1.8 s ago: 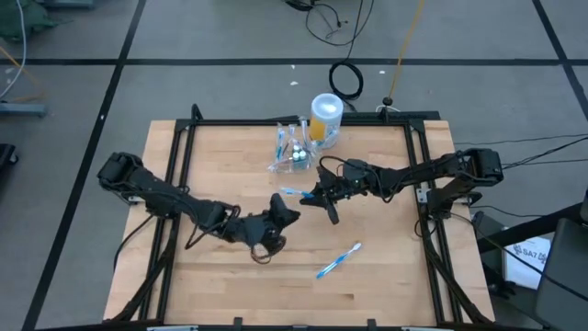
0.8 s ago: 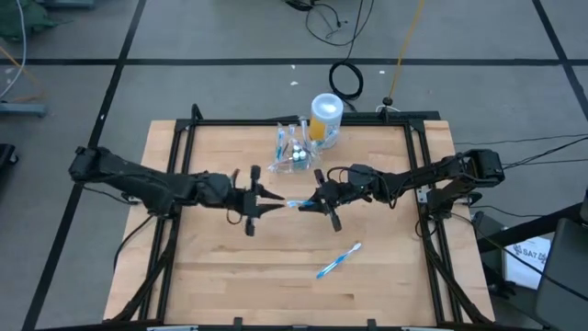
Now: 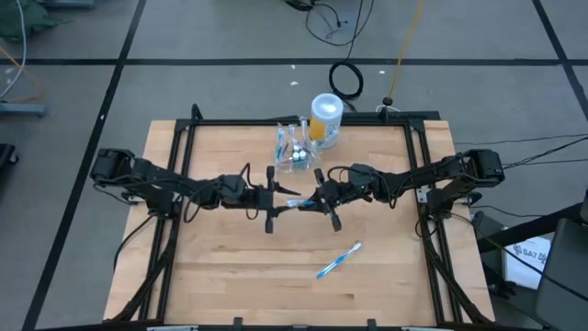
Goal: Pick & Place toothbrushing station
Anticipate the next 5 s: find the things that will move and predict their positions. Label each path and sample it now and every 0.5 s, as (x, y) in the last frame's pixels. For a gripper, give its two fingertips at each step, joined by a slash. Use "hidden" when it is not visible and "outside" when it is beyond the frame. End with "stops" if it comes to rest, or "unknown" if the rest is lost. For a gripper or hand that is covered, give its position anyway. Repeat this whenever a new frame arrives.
blue and white toothbrush: (301, 203) (302, 202) (301, 200) (301, 198) (300, 197) (301, 195) (298, 187) (283, 173) (270, 154) stops
robot's left gripper: (301, 195)/(301, 205) (302, 194)/(301, 210) (302, 193)/(301, 205) (302, 192)/(301, 204) (302, 192)/(302, 195) (302, 190)/(302, 192) (301, 184)/(301, 185) (286, 171)/(286, 172) (268, 151)/(269, 151) (267, 150)/(268, 151) (272, 145)/(272, 145)
robot's right gripper: (299, 208)/(299, 207) (299, 208)/(298, 207) (297, 203)/(297, 203) (297, 203)/(297, 202) (297, 203)/(297, 202) (297, 201)/(297, 198) (298, 195)/(299, 189) (310, 189)/(311, 182) (323, 191)/(323, 185) (332, 180)/(334, 174) (333, 180)/(334, 174)

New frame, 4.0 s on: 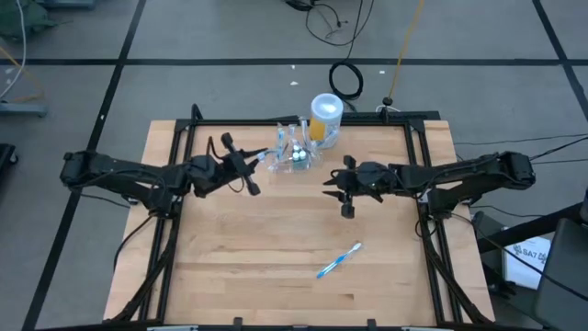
robot's right gripper: (323, 191)/(323, 185) (332, 180)/(334, 174) stops

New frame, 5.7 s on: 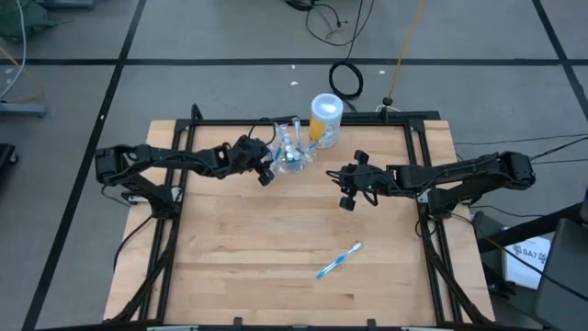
blue and white toothbrush: (338, 261) (338, 261) (338, 261) (338, 261) (338, 261) (338, 259) (338, 255) (337, 252) (319, 238) (308, 227) (306, 221)
robot's left gripper: (269, 154)/(273, 161) (259, 152)/(266, 162) (252, 156)/(258, 166) (254, 163)/(259, 175) (254, 163)/(259, 175) (254, 161)/(259, 172) (254, 161)/(259, 172) (254, 161)/(259, 172) (257, 158)/(263, 169) (266, 167)/(270, 178) (290, 194)/(293, 202)
robot's right gripper: (332, 180)/(334, 174) (332, 180)/(334, 174) (330, 177)/(332, 172) (321, 181)/(323, 174) (320, 233)/(317, 221) (343, 260)/(340, 249) (354, 253)/(352, 242) (351, 247)/(351, 246) (326, 226)/(326, 226) (315, 209)/(314, 208) (313, 204)/(313, 203)

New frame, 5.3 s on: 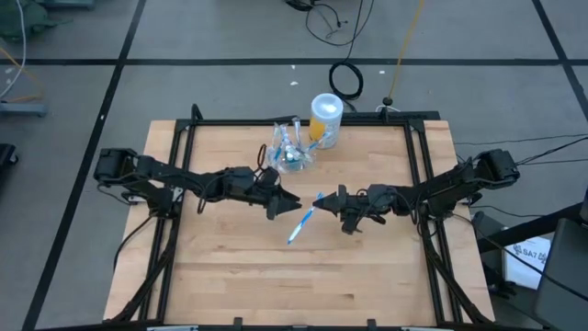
blue and white toothbrush: (305, 218) (305, 216) (305, 213) (305, 211) (305, 210) (306, 209) (306, 206) (305, 196) (305, 189) stops
robot's left gripper: (300, 199)/(301, 206) (299, 208)/(300, 215) (299, 209)/(300, 217) (310, 217)/(310, 225) (310, 216)/(310, 220) (310, 214)/(310, 216) (310, 212)/(310, 212) (310, 207)/(310, 208) (310, 193)/(310, 194) stops
robot's right gripper: (313, 204)/(313, 204) (313, 202)/(313, 202) (313, 198)/(313, 197) (313, 198)/(313, 198) (313, 200)/(313, 200) (312, 200)/(312, 197) (315, 203)/(315, 200) (319, 192)/(321, 187) (321, 186)/(321, 180) (311, 189)/(310, 175) (303, 185)/(302, 176)

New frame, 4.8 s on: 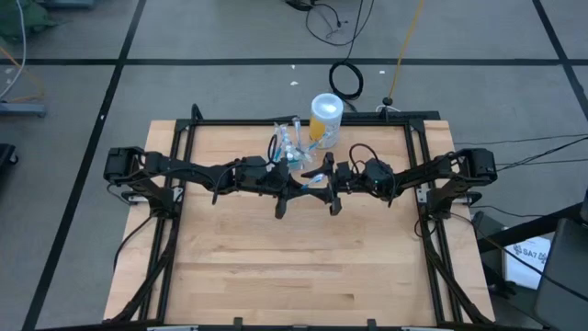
blue and white toothbrush: (307, 187) (307, 188) (309, 186) (315, 176) (316, 160) (313, 148) stops
robot's left gripper: (309, 191)/(309, 192) (310, 190)/(310, 192) (309, 191)/(309, 195) (302, 180)/(304, 192) (301, 181)/(304, 193) (299, 186)/(302, 198) (299, 186)/(302, 198) (299, 186)/(302, 198) (299, 187)/(302, 199) (288, 181)/(291, 193) (244, 150)/(249, 164)
robot's right gripper: (303, 188)/(302, 175) (302, 182)/(302, 181) (302, 183)/(302, 182) (306, 176)/(306, 176) (317, 153)/(318, 153) (316, 138)/(316, 137) (315, 140)/(315, 140) (311, 143)/(313, 140) (310, 144)/(314, 138) (323, 148)/(328, 141) (351, 150)/(355, 143)

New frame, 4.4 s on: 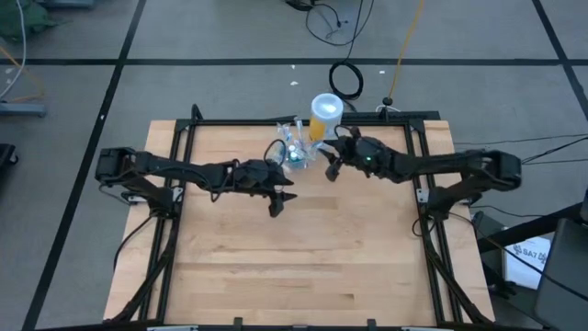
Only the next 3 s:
robot's left gripper: (295, 184)/(298, 196) (259, 156)/(264, 169) (218, 150)/(222, 164) (211, 159)/(215, 173) (215, 165)/(218, 179) (225, 170)/(228, 184) (227, 172)/(229, 185)
robot's right gripper: (318, 148)/(322, 141) (344, 147)/(348, 139) (360, 167)/(362, 159) (378, 188)/(376, 179) (380, 189)/(378, 181) (373, 189)/(372, 181) (371, 191)/(370, 183)

